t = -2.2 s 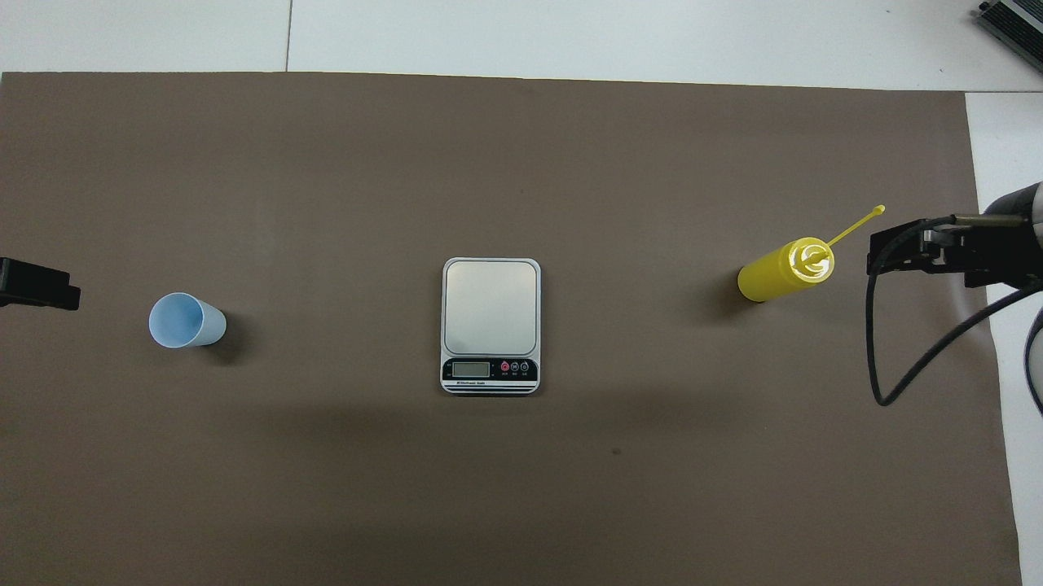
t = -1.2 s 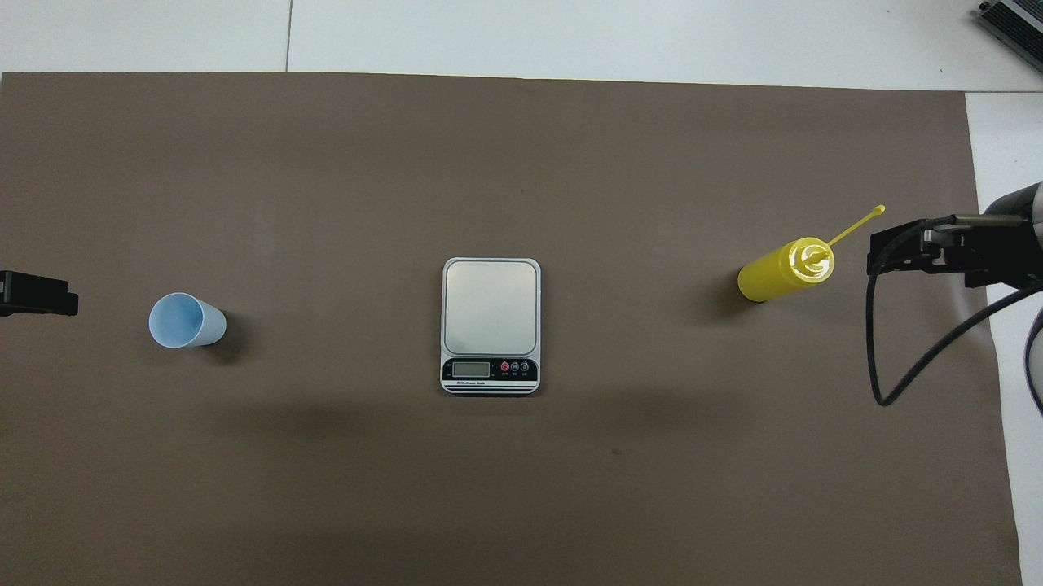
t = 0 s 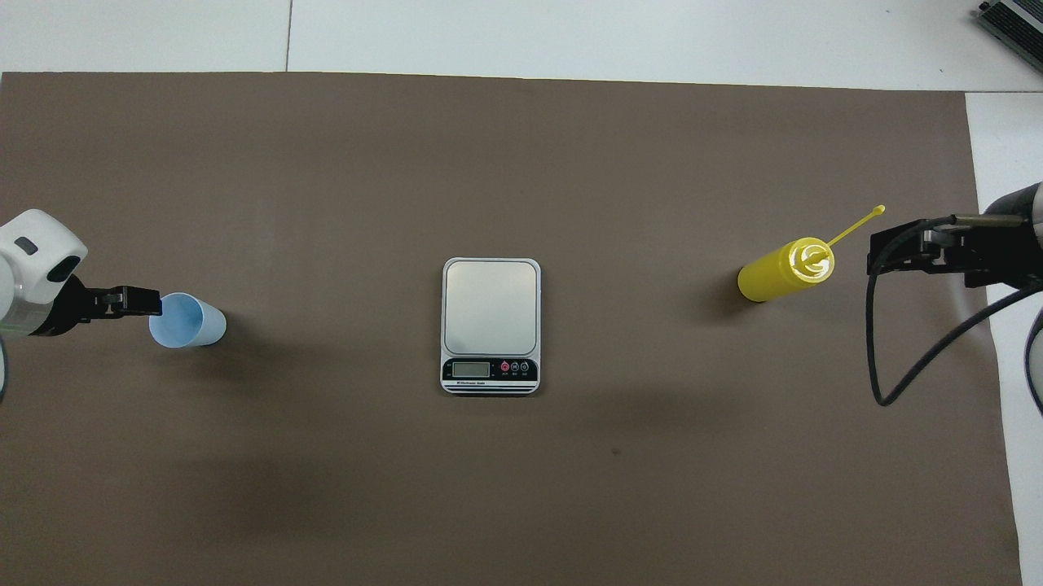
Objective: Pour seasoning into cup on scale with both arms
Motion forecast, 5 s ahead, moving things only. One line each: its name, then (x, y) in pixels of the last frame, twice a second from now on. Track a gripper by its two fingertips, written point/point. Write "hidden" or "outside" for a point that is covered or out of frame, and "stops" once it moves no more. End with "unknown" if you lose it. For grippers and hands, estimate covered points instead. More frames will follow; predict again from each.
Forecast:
light blue cup: (187, 321) (187, 321) (187, 321) (187, 321) (187, 321) (187, 322) (186, 325) (205, 317) (244, 298) (321, 292) (372, 272)
robot's left gripper: (153, 306)/(85, 314) (162, 312)/(97, 320) (171, 321)/(108, 329) (180, 326)/(121, 333) (178, 327)/(132, 332) (176, 329)/(148, 333) (168, 330)/(158, 331) (173, 323)/(169, 324) (223, 302)/(220, 303) (305, 298)/(302, 299) (355, 286)/(352, 288)

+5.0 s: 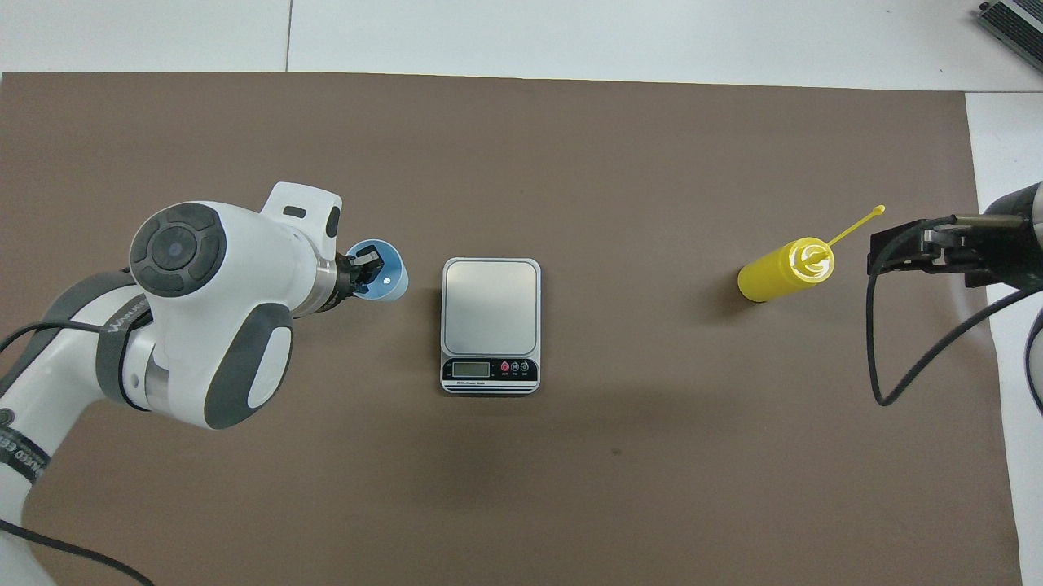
light blue cup: (376, 270) (427, 261) (474, 281) (491, 292) stops
robot's left gripper: (360, 283)/(357, 285) (413, 274)/(411, 275) (459, 297)/(457, 299) (479, 307)/(477, 309) (478, 308)/(476, 310) (480, 307)/(468, 317) (484, 293)/(457, 315) (467, 269)/(437, 295) (400, 232)/(367, 262) (301, 222)/(259, 248) (220, 231)/(172, 250)
robot's right gripper: (969, 274)/(876, 263) (969, 274)/(876, 263) (969, 274)/(876, 263) (969, 274)/(876, 263) (969, 274)/(876, 263) (969, 274)/(876, 263) (969, 274)/(876, 263) (969, 274)/(876, 263) (969, 276)/(876, 266) (965, 261)/(882, 267) (955, 264)/(887, 287)

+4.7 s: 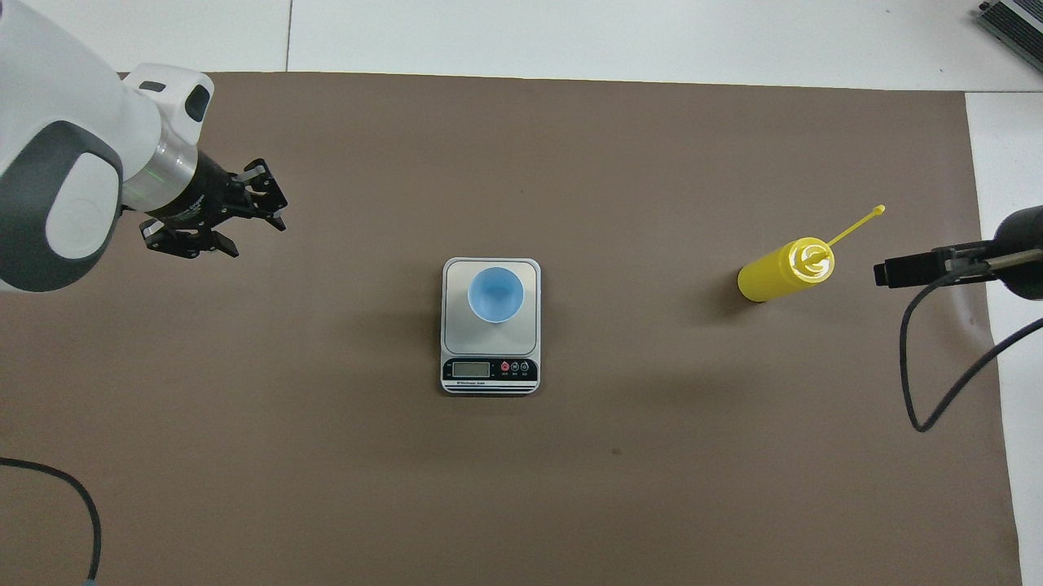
robot's left gripper: (271, 222)/(228, 246) (190, 235)/(142, 251) (147, 233)/(92, 249) (124, 262)/(61, 274) (108, 277)/(28, 292) (93, 271)/(1, 287) stops
robot's right gripper: (960, 263)/(883, 274) (947, 262)/(884, 289) (928, 259)/(876, 293) (904, 259)/(859, 302) (882, 250)/(842, 294) (852, 243)/(818, 289) (835, 240)/(802, 284) (805, 248)/(777, 292) (780, 242)/(753, 287) (771, 247)/(753, 276) (765, 241)/(750, 265)

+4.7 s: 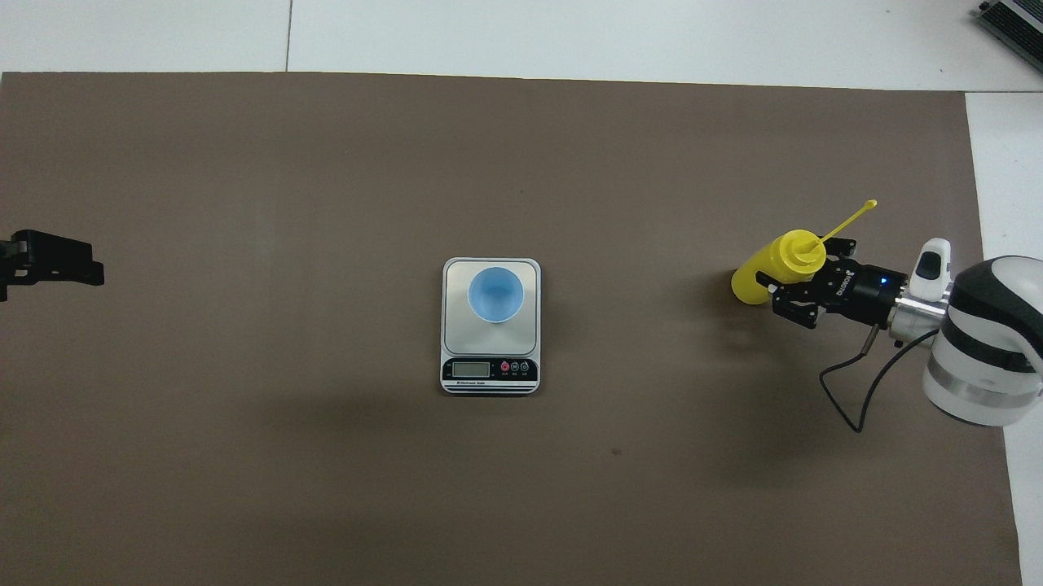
yellow squeeze bottle: (777, 267) (755, 256) (733, 245) (706, 238) (658, 252) (633, 256) (616, 259) (604, 256) (599, 253) (593, 256) (588, 262)
robot's right gripper: (769, 248)/(754, 273) (752, 231)/(737, 256) (737, 221)/(721, 247) (699, 228)/(683, 257) (659, 244)/(646, 273) (639, 240)/(627, 270) (615, 236)/(608, 266) (597, 234)/(594, 264) (591, 232)/(592, 260) (594, 223)/(598, 250) (581, 237)/(588, 260)

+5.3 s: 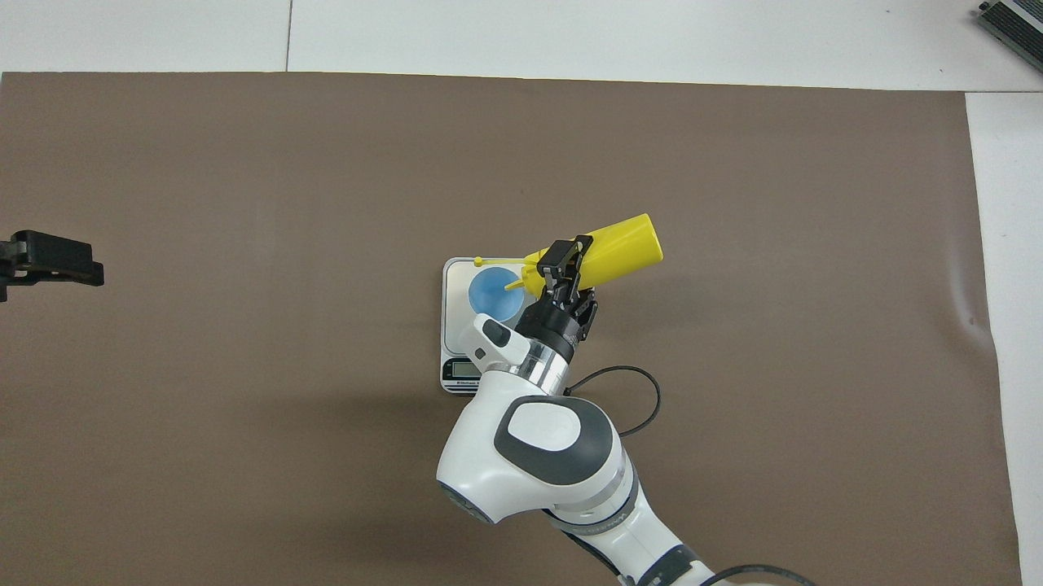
yellow squeeze bottle: (593, 257) (595, 260) (595, 262) (606, 259) (632, 248) (667, 232) (713, 218) (769, 219) (768, 236) (765, 249) (761, 256)
robot's right gripper: (585, 233)/(593, 257) (587, 238)/(594, 259) (590, 236)/(593, 258) (604, 239)/(595, 265) (637, 224)/(617, 251) (681, 208)/(654, 233) (715, 202)/(689, 227) (771, 208)/(749, 233) (753, 222)/(735, 245) (754, 229)/(737, 252) (756, 236)/(735, 264)

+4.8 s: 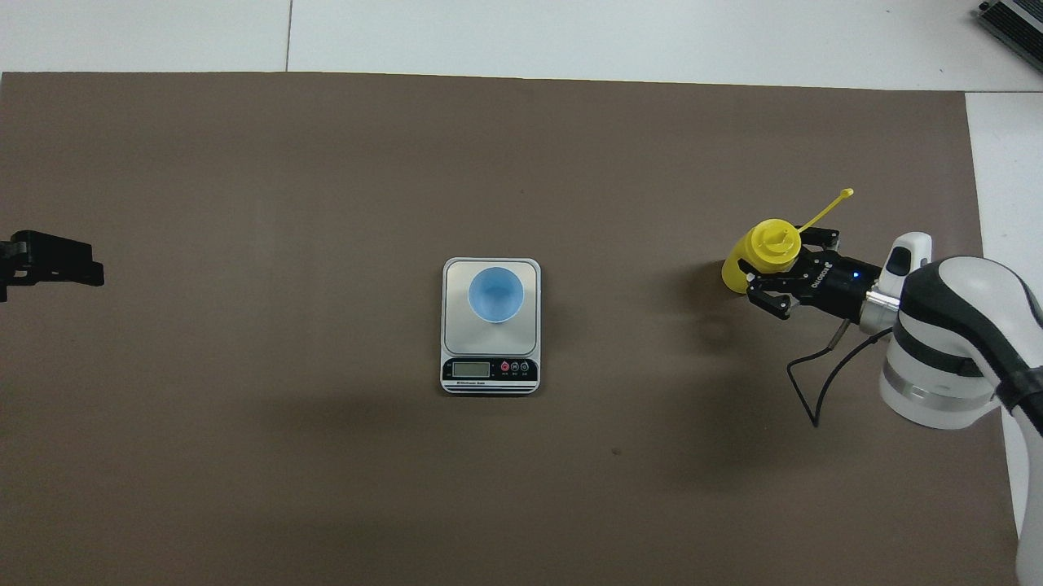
robot's right gripper: (753, 238)/(736, 261) (769, 229)/(735, 274) (768, 235)/(734, 279) (784, 247)/(751, 291) (827, 263)/(796, 308) (882, 274)/(848, 320) (918, 269)/(882, 316) (954, 264)/(910, 305) (959, 259)/(899, 288) (963, 256)/(884, 262) (981, 256)/(890, 250)

